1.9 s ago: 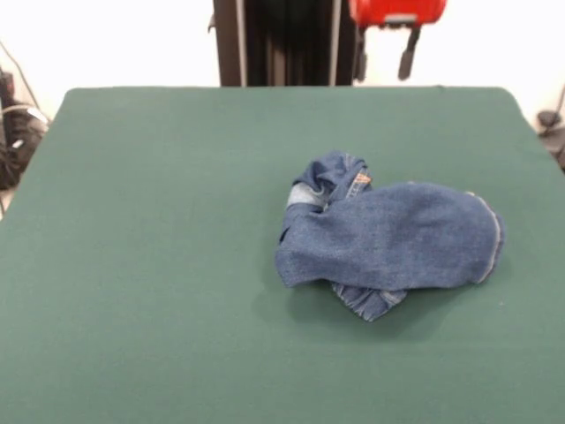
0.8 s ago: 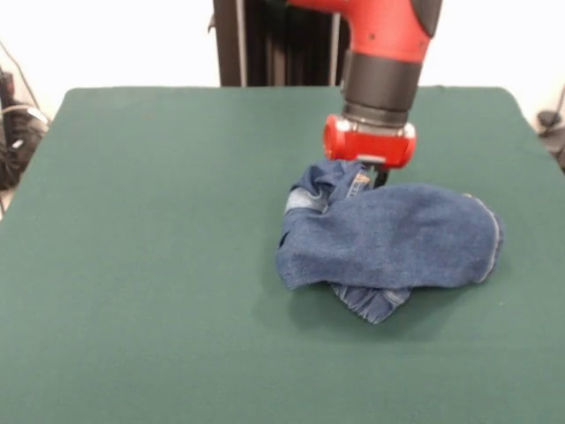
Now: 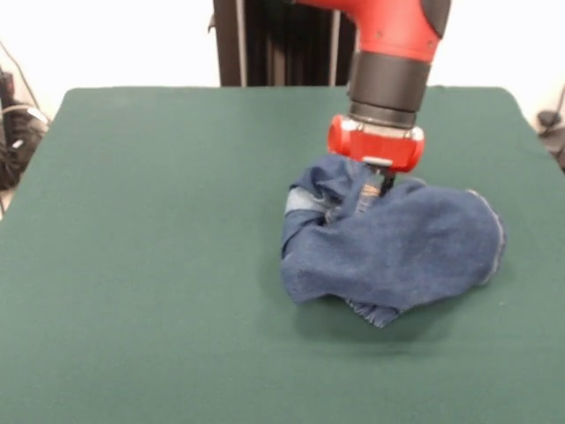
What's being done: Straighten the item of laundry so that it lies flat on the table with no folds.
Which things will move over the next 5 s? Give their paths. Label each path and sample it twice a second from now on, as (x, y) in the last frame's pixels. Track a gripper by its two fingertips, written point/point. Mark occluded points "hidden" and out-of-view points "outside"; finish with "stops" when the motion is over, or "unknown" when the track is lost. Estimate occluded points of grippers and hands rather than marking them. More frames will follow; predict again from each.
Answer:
blue denim jeans: (385, 241) (418, 276) (417, 273) (423, 283) (441, 308) (420, 328) (411, 341) (411, 341) (411, 341) (411, 341) (401, 341)
red robot gripper: (335, 212)/(379, 220) (329, 207)/(380, 215) (324, 233)/(373, 241) (332, 243)/(381, 254) (356, 235)/(411, 247) (362, 218)/(420, 232) (377, 195)/(440, 212) (379, 186)/(444, 205) (389, 192)/(452, 214) (336, 236)/(391, 254) (300, 268)/(353, 283)

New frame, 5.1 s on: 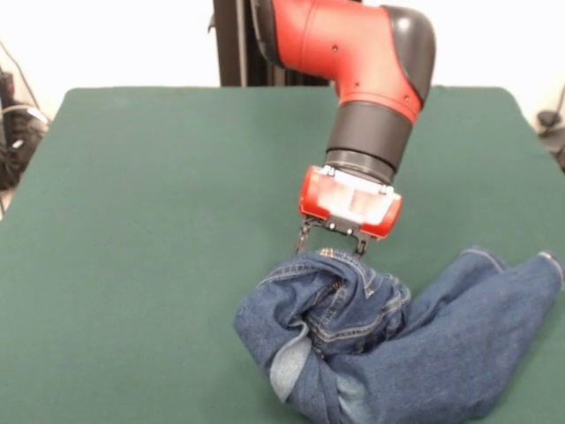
red robot gripper: (294, 274)/(347, 288) (297, 277)/(351, 290) (322, 282)/(346, 288) (338, 276)/(355, 280) (339, 238)/(352, 243) (391, 166)/(404, 172) (375, 173)/(390, 180) (370, 170)/(400, 182) (365, 179)/(421, 199) (371, 216)/(436, 238) (371, 268)/(430, 286)

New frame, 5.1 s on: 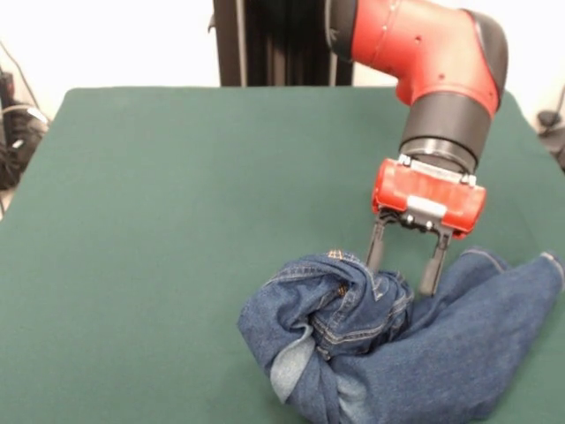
blue denim jeans: (399, 341) (400, 343) (399, 343) (400, 343) (398, 342) (397, 340) (394, 337) (393, 335) (396, 301) (400, 249) (391, 219)
red robot gripper: (369, 277)/(426, 295) (373, 276)/(421, 291) (369, 278)/(384, 284) (372, 273)/(396, 283) (362, 270)/(418, 292) (361, 271)/(416, 295) (356, 272)/(400, 299) (361, 270)/(387, 291) (378, 219)/(395, 232) (399, 142)/(414, 151) (400, 99)/(417, 112)

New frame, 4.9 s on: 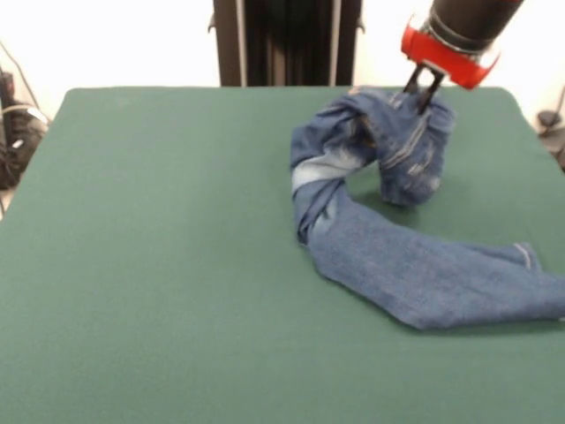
blue denim jeans: (393, 219) (384, 217) (382, 136) (345, 71) (297, 30) (210, 22) (203, 23) (192, 29) (193, 39) (237, 60) (284, 126)
red robot gripper: (403, 101)/(419, 113) (388, 93)/(407, 110) (412, 18)/(433, 35) outside outside outside outside outside outside outside (328, 28)/(350, 45)

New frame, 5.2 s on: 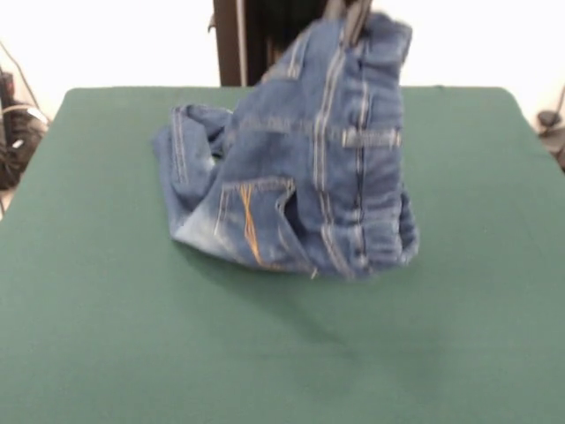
blue denim jeans: (297, 163) (298, 210) (338, 202) (349, 191) (344, 193) stops
red robot gripper: (328, 28)/(350, 45) (365, 112)/(384, 126) (447, 120)/(463, 134) (464, 115)/(479, 127) (422, 109)/(456, 125) (413, 69)/(441, 90) (405, 39)/(433, 61) (431, 6)/(455, 24) (467, 29)/(482, 45) (466, 81)/(477, 99) (446, 117)/(460, 136)

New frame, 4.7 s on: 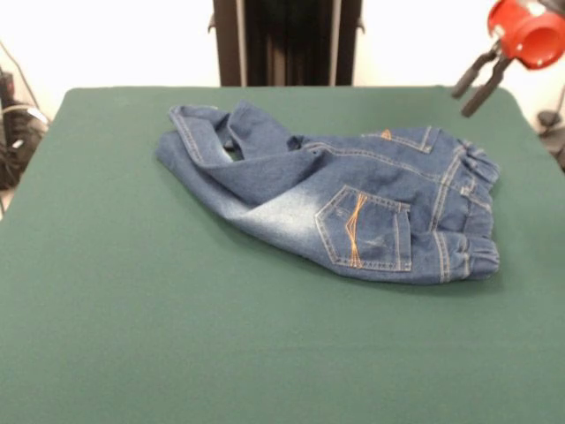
red robot gripper: (456, 96)/(465, 116) (440, 130)/(456, 149) (460, 147)/(486, 165) (484, 163)/(522, 177) (473, 169)/(512, 184) (457, 164)/(476, 188) (470, 176)/(483, 203) (486, 182)/(496, 209) (481, 173)/(490, 201) (460, 171)/(467, 201) (459, 183)/(467, 211)

